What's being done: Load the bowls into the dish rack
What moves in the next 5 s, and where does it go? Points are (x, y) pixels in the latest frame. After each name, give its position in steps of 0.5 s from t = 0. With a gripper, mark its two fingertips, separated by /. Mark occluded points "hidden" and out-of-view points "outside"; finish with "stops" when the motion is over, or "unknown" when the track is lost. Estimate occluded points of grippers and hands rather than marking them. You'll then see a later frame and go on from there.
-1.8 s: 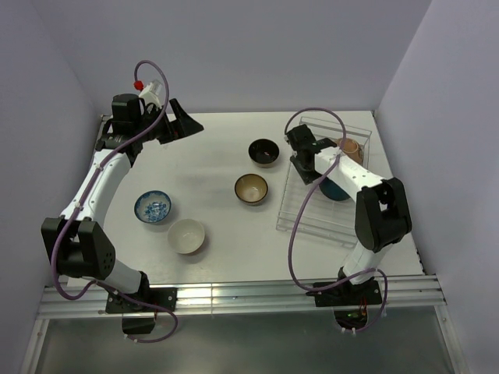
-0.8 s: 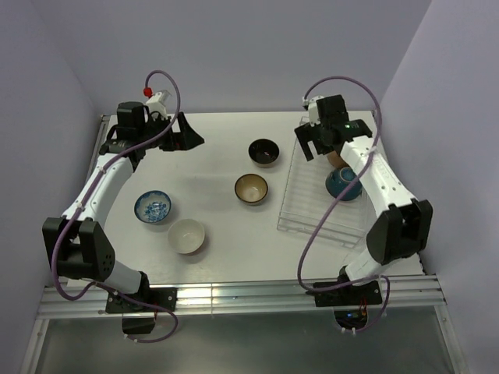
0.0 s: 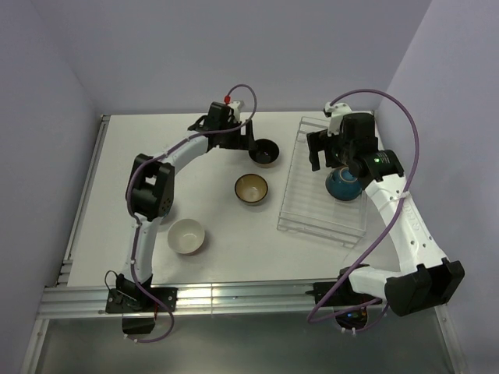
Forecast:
tan bowl with black interior: (264, 153) (260, 154) (248, 157) (241, 145) (269, 156) (291, 170) (299, 169) (300, 169) (303, 171) (313, 178) (329, 189)
robot's left gripper: (238, 147)/(256, 148) (243, 153)/(259, 154) (250, 156)/(252, 156) (231, 147)/(232, 147) (270, 158)/(270, 158) (292, 175)/(292, 175) (299, 170)/(299, 170) (299, 172)/(300, 172) (300, 173)/(301, 173) (293, 175)/(301, 172) (268, 163)/(284, 161)
robot's right gripper: (311, 158)/(339, 150) (313, 159)/(341, 153) (310, 158)/(337, 153) (309, 149)/(336, 148) (306, 162)/(329, 161) (307, 171)/(324, 177) (305, 169)/(318, 179) (304, 167)/(315, 177) (304, 167)/(315, 176) (310, 170)/(323, 179) (323, 186)/(342, 192)

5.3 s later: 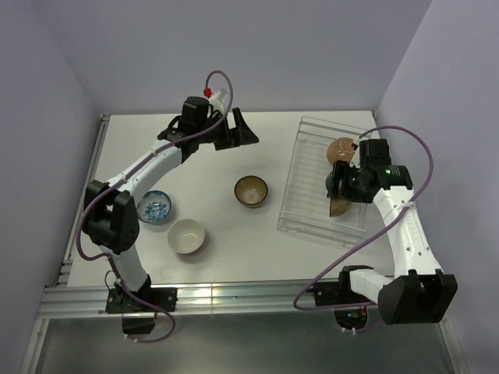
tan bowl with black interior: (340, 199) (343, 204) (345, 209) (345, 211) (345, 211) (342, 213) stops
robot's left gripper: (240, 145)/(258, 140) (220, 142)/(241, 136) (213, 142)/(234, 136) (211, 140)/(232, 134) (209, 140)/(231, 134) (208, 139)/(230, 134) (201, 140)/(223, 136) (195, 155)/(215, 159) (222, 179)/(237, 186) (234, 189)/(246, 195) (241, 191)/(241, 191)
robot's right gripper: (329, 195)/(350, 199) (330, 202)/(352, 198) (333, 209)/(354, 201) (337, 211)/(357, 201) (331, 214)/(355, 202) (324, 217)/(348, 205) (328, 216)/(350, 205) (323, 183)/(351, 172) (300, 169)/(325, 154) (289, 176)/(308, 158) (284, 174)/(301, 156)

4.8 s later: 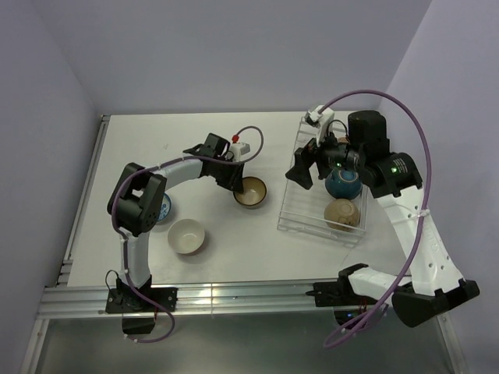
dark patterned bowl with tan interior: (249, 192) (248, 174) (251, 161) (257, 158) (261, 160) (263, 162) (265, 165) (278, 159) (308, 155) (320, 154) (318, 153)
robot's left gripper: (239, 190)/(243, 192) (240, 177)/(241, 177) (242, 147)/(243, 147) (254, 146)/(254, 146) (258, 150)/(259, 150) (260, 151)/(260, 151) (260, 151)/(262, 153) (258, 145)/(266, 155) (254, 147)/(268, 161) (247, 146)/(262, 157) (242, 147)/(258, 156)
robot's right gripper: (286, 173)/(305, 153) (287, 167)/(304, 155) (288, 157)/(297, 144) (277, 159)/(283, 157) (273, 155)/(280, 154) (270, 161)/(276, 161) (271, 165)/(278, 164) (283, 161)/(291, 159) (310, 155)/(321, 152) (319, 156)/(332, 149) (313, 160)/(325, 148)

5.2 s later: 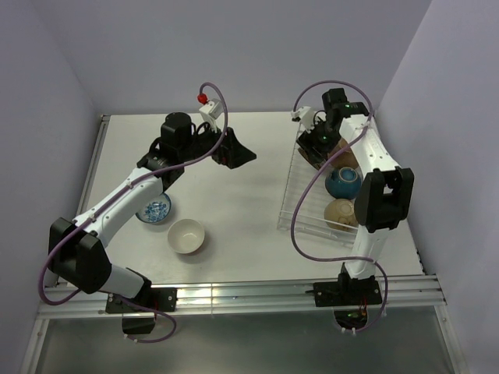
dark patterned bowl with tan interior: (317, 153) (315, 147) (313, 147) stops
robot's left gripper: (240, 146)/(256, 155) (239, 146)/(254, 154) (239, 146)/(254, 154) (238, 145)/(254, 154) (238, 145)/(254, 154) (237, 147)/(253, 155) (235, 147)/(251, 155) (226, 143)/(242, 150) (178, 147)/(199, 148) (141, 185)/(161, 190) (170, 206)/(180, 219)
robot's right gripper: (312, 163)/(323, 149) (314, 157)/(325, 141) (314, 156)/(322, 138) (316, 152)/(322, 134) (315, 152)/(321, 134) (315, 152)/(321, 134) (314, 157)/(322, 134) (315, 150)/(324, 128) (318, 146)/(333, 124) (315, 142)/(337, 122) (305, 163)/(326, 147)

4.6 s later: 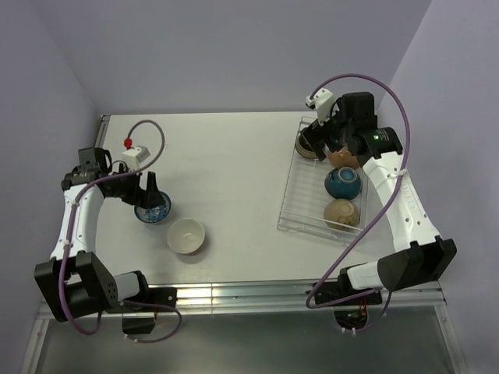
red bowl with white interior: (186, 236) (186, 236) (186, 236) (191, 232) (218, 200) (256, 162) (279, 155) (285, 157) (286, 159) (286, 160) (291, 162)
robot's left gripper: (146, 195)/(165, 201) (175, 209)/(183, 222) (183, 215)/(187, 228) (189, 229)/(190, 230) (216, 187)/(216, 188) (257, 151)/(258, 152) (281, 153)/(281, 153) (288, 155)/(289, 156) (288, 155)/(288, 156) (285, 156)/(287, 157) (288, 157)/(294, 161)
robot's right gripper: (313, 147)/(335, 127) (303, 165)/(325, 149) (301, 168)/(322, 153) (304, 167)/(326, 154) (302, 161)/(323, 152) (294, 155)/(309, 152) (296, 152)/(308, 154) (293, 156)/(303, 161) (291, 158)/(299, 162) (290, 160)/(298, 164) (298, 157)/(307, 161)

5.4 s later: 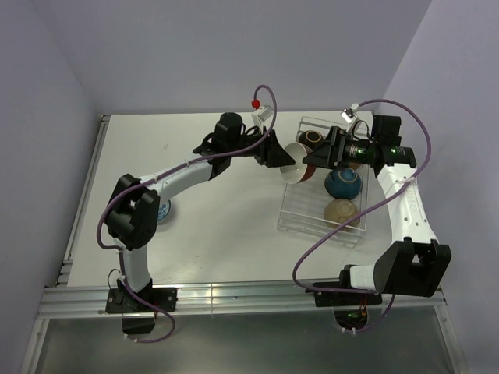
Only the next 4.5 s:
red bowl with white interior: (298, 164) (311, 167) (323, 163) (323, 161) (318, 158) (313, 158) (309, 160) (308, 163) stops
robot's left gripper: (288, 158)/(295, 162) (288, 161)/(295, 165) (280, 152)/(286, 157) (260, 155)/(266, 158) (241, 145)/(248, 147) (237, 147)/(243, 148) stops
robot's right gripper: (304, 159)/(313, 162) (316, 164)/(329, 165) (323, 159)/(336, 157) (321, 155)/(335, 150) (312, 161)/(326, 150) (306, 164)/(318, 149) (305, 169)/(315, 151) stops

